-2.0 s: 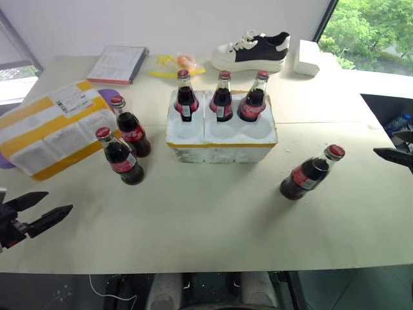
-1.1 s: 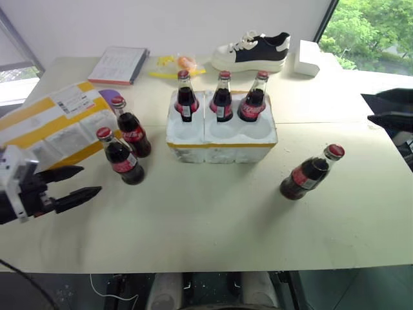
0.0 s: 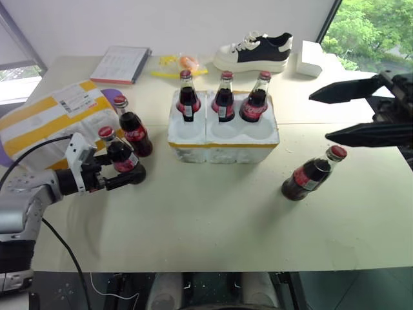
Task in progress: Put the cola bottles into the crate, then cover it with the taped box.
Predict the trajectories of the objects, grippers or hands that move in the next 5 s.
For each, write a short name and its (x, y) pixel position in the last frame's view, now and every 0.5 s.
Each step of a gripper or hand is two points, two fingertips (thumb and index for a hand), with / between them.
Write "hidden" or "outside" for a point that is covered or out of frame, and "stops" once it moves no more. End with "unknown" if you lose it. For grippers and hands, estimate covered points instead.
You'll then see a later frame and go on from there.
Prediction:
glass cola bottle: (124, 158) (128, 162) (170, 121) (214, 111) (236, 105) (232, 121) stops
glass cola bottle: (132, 129) (132, 129) (140, 126) (140, 126) (140, 126) (140, 126) (140, 126) (140, 126) (140, 126) (140, 126) (135, 118)
white foam box with yellow tape: (57, 129) (57, 129) (66, 124) stops
left gripper: (125, 157)/(142, 173) (129, 162)/(144, 175) (173, 119)/(188, 154) (215, 112)/(226, 138) (237, 108)/(246, 123) (241, 114)/(252, 137) (203, 99)/(217, 120) (125, 127)/(150, 143) (131, 123)/(152, 138) (137, 120)/(155, 133) (140, 114)/(157, 125)
right gripper: (308, 98)/(325, 136) (305, 108)/(318, 145) (301, 118)/(309, 153) (302, 120)/(307, 155) (305, 119)/(306, 153) (307, 115)/(301, 145) (304, 110)/(297, 138) (297, 108)/(290, 135) stops

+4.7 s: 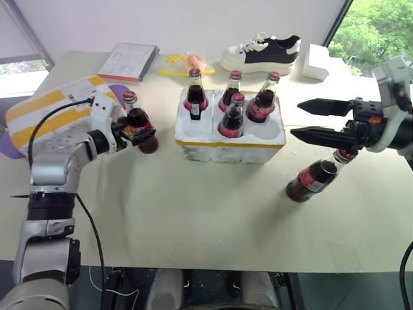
glass cola bottle: (140, 126) (129, 105) (160, 88) (190, 96) (195, 111) (195, 119) (196, 120) stops
glass cola bottle: (316, 177) (316, 177) (316, 177) (316, 177) (316, 177) (316, 177) (317, 177) (320, 179) (320, 179) (320, 179) (325, 172)
left gripper: (139, 119)/(156, 130) (137, 103)/(153, 115) (169, 88)/(183, 103) (197, 96)/(207, 114) (201, 108)/(212, 128) (191, 118)/(198, 143) (173, 136)/(171, 165) (190, 139)/(191, 167) (199, 140)/(200, 168) (203, 138)/(204, 167) (204, 137)/(206, 166)
right gripper: (297, 105)/(290, 131) (297, 108)/(292, 134) (301, 113)/(294, 139) (305, 115)/(295, 140) (306, 113)/(295, 138) (317, 107)/(303, 132) (349, 109)/(327, 132) (368, 152)/(339, 167) (339, 183)/(313, 192) (329, 175)/(304, 183) (322, 167)/(300, 173)

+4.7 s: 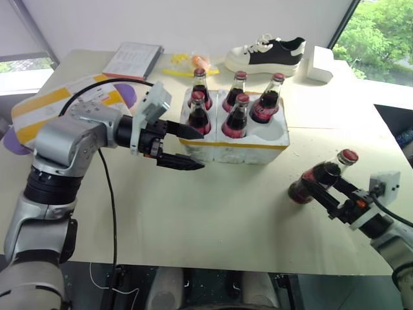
glass cola bottle: (320, 179) (328, 168) (311, 110) (281, 105) (264, 119) (260, 122) stops
white foam box with yellow tape: (72, 120) (72, 120) (67, 122) (64, 124) (63, 124) (62, 125) (63, 125) (63, 124) (63, 122) (62, 111) (76, 93)
left gripper: (205, 137)/(205, 166) (204, 137)/(206, 166) (201, 135)/(204, 163) (196, 130)/(202, 159) (192, 130)/(200, 158) (109, 154)/(122, 173) (5, 187)/(24, 198) (3, 161)/(10, 175) (17, 138)/(23, 155) (15, 125)/(22, 138) (15, 99)/(22, 112)
right gripper: (325, 172)/(301, 179) (321, 164)/(300, 169) (300, 111)/(279, 118) (274, 107)/(253, 115) (265, 108)/(245, 124) (286, 93)/(273, 116) (299, 86)/(297, 117) (291, 106)/(293, 143) (303, 98)/(301, 133) (314, 98)/(309, 132) (318, 117)/(310, 147)
human hand: outside outside outside outside outside outside outside outside (384, 93)/(380, 88) (390, 103)/(384, 99) (395, 123)/(390, 118)

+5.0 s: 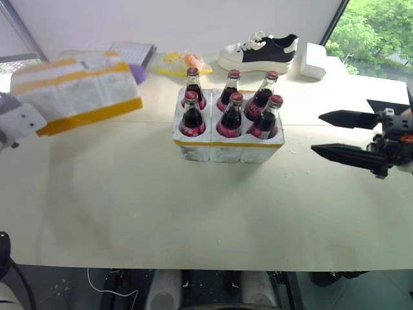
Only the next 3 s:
white foam box with yellow tape: (76, 93) (157, 62) (243, 53) (242, 76) (240, 90) (237, 98) (236, 101)
left gripper: (15, 99)/(22, 112) (81, 61)/(85, 74) (154, 42)/(157, 55) (165, 56)/(166, 69) (157, 71)/(159, 95) (132, 97)/(137, 121) (124, 115)/(127, 136)
right gripper: (318, 117)/(310, 147) (321, 119)/(311, 147) (325, 119)/(312, 145) (328, 118)/(314, 143) (330, 118)/(316, 143) (331, 121)/(317, 145) (329, 125)/(316, 149)

